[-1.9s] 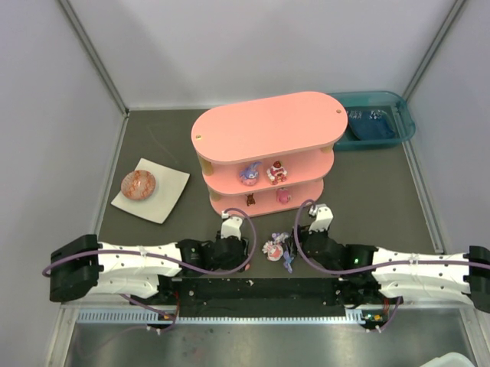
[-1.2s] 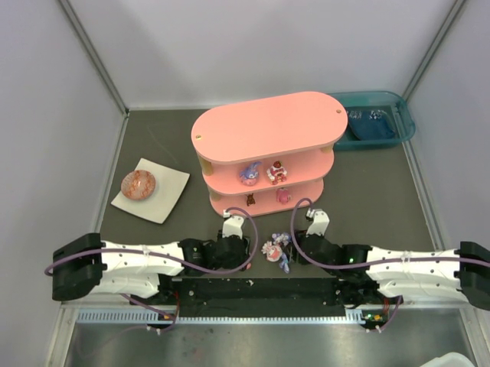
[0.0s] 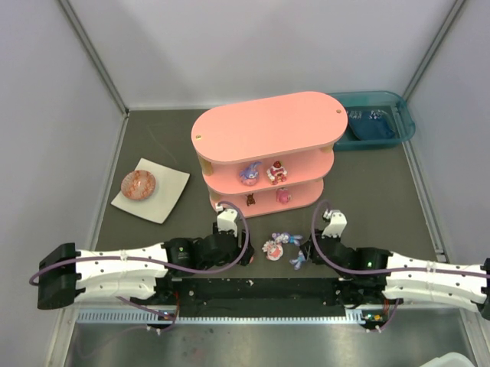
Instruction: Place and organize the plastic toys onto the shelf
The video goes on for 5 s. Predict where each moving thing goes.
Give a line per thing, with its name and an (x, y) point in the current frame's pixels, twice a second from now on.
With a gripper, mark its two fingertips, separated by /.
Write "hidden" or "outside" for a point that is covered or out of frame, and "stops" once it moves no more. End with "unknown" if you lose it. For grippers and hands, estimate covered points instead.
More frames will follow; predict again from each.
blue bunny toy with cake: (302, 257) (299, 243) (295, 237) (292, 233) (292, 232) (293, 231) (293, 231) (292, 232) (283, 235) (266, 233) (259, 234)
robot's left gripper: (237, 244)/(254, 249) (246, 241)/(262, 248) (265, 242)/(279, 250) (276, 244)/(289, 252) (281, 244)/(289, 249) (285, 245)/(287, 246) (284, 241)/(290, 244) (286, 238)/(288, 239) (281, 242)/(282, 242) (254, 242)/(255, 243) (246, 244)/(248, 245)
robot's right gripper: (303, 246)/(312, 245) (303, 234)/(311, 234) (295, 227)/(303, 227) (291, 224)/(299, 224) (291, 224)/(298, 223) (292, 222)/(300, 222) (292, 223)/(299, 223) (290, 225)/(297, 224) (293, 226)/(304, 220) (280, 240)/(293, 217) (268, 258)/(272, 227)

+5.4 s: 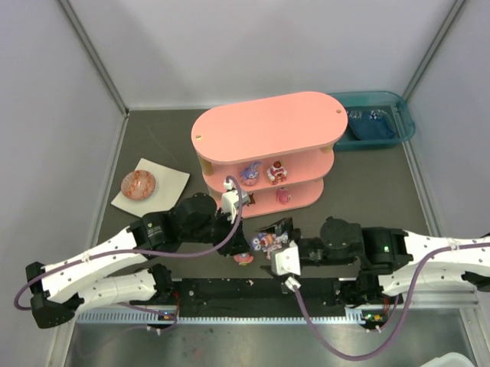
blue bunny toy with cake: (262, 242) (257, 246) (252, 248) hidden (271, 241) (314, 187) (321, 169) (312, 165) (304, 166) stops
robot's left gripper: (249, 247)/(251, 248) (249, 249)/(251, 251) (247, 252)/(249, 254) (243, 245)/(251, 255) (237, 228)/(250, 247) (243, 226)/(256, 244) (234, 220)/(249, 237) (229, 217)/(245, 233) (228, 216)/(244, 232) stops
robot's right gripper: (261, 266)/(256, 232) (257, 267)/(250, 243) (250, 251)/(250, 247) (251, 252)/(250, 244) (270, 243)/(272, 235) (309, 187)/(317, 184) (317, 168)/(324, 167) (308, 162)/(315, 160) (298, 167)/(305, 164) (300, 164)/(307, 161) (298, 160)/(304, 158)

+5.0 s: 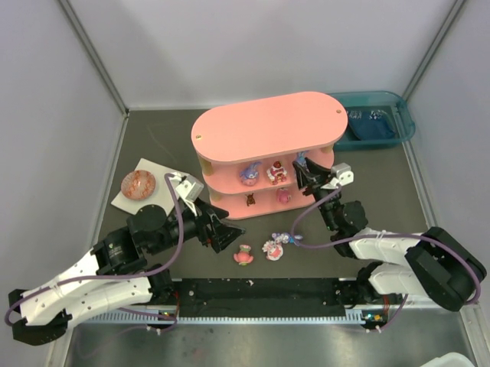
robot's right gripper: (298, 160)/(304, 158) (297, 160)/(304, 158) (295, 161)/(305, 158) (295, 164)/(308, 160) (295, 164)/(311, 158) (304, 171)/(322, 162) (329, 177)/(347, 170) (318, 182)/(318, 182) (310, 181)/(310, 181) stops

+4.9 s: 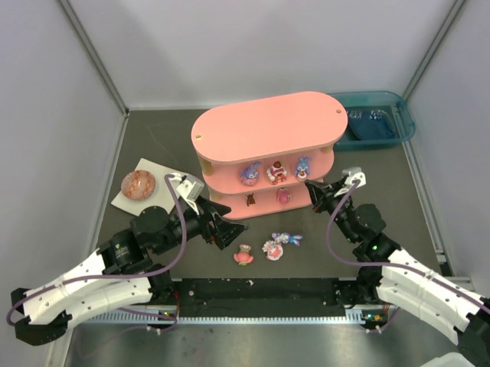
robot's left gripper: (231, 209)/(248, 224) (231, 208)/(248, 223) (230, 209)/(247, 224) (230, 209)/(247, 223) (229, 208)/(247, 223) (229, 208)/(247, 223) (229, 208)/(246, 222) (228, 208)/(246, 222) (228, 208)/(245, 222) (231, 215)/(250, 227) (233, 242)/(252, 250)
robot's right gripper: (307, 180)/(307, 180) (306, 180)/(306, 180) (305, 180)/(305, 180) (305, 180)/(305, 180) (304, 179)/(304, 179) (305, 178)/(305, 178) (305, 178)/(305, 178) (304, 177)/(304, 177) (308, 177)/(308, 177) (310, 193)/(310, 193) (303, 205)/(312, 203)

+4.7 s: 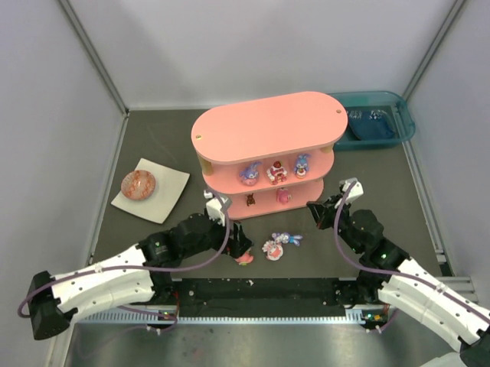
pink toy with yellow-green base: (243, 255) (243, 255) (243, 255) (243, 255) (244, 256) (247, 259) (250, 258) (250, 250) (246, 243) stops
robot's left gripper: (233, 232)/(252, 242) (232, 246)/(252, 252) (232, 245)/(252, 251) (236, 243)/(251, 249) (244, 243)/(251, 247) (247, 247)/(253, 250) (253, 248)/(259, 250) (247, 238)/(253, 238) (245, 232)/(249, 230) (247, 233)/(251, 231) (249, 229)/(252, 227)
robot's right gripper: (308, 203)/(308, 203) (302, 206)/(313, 203) (302, 208)/(314, 205) (302, 209)/(314, 206) (303, 210)/(315, 207) (303, 212)/(316, 208) (283, 236)/(296, 223) (261, 256)/(276, 229) (248, 260)/(261, 229) (241, 260)/(253, 229) (239, 258)/(251, 229)

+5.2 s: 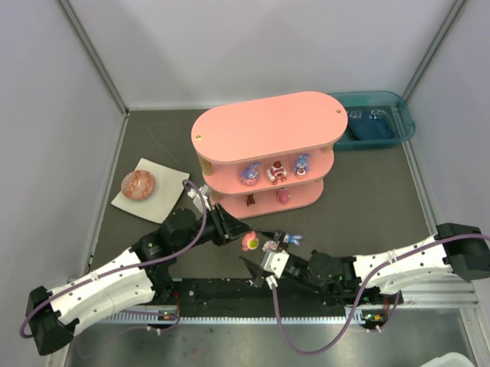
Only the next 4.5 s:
pink toy with yellow-green base: (248, 240) (247, 240) (247, 239) (247, 239) (248, 239) (272, 219) (302, 165) (283, 136) (267, 111) hidden
robot's left gripper: (249, 229)/(253, 227) (249, 229)/(252, 226) (249, 229)/(252, 226) (250, 228)/(252, 225) (247, 228)/(255, 218) (235, 223)/(246, 215) (228, 224)/(241, 217) (225, 225)/(238, 219) (222, 227)/(234, 222) (222, 227)/(234, 222)
robot's right gripper: (240, 256)/(251, 229) (240, 254)/(251, 229) (242, 249)/(251, 230) (242, 248)/(251, 229) (244, 249)/(252, 230) (263, 228)/(277, 212) (295, 165)/(315, 154) (261, 134)/(285, 126) (251, 117)/(272, 115) (231, 136)/(251, 133)

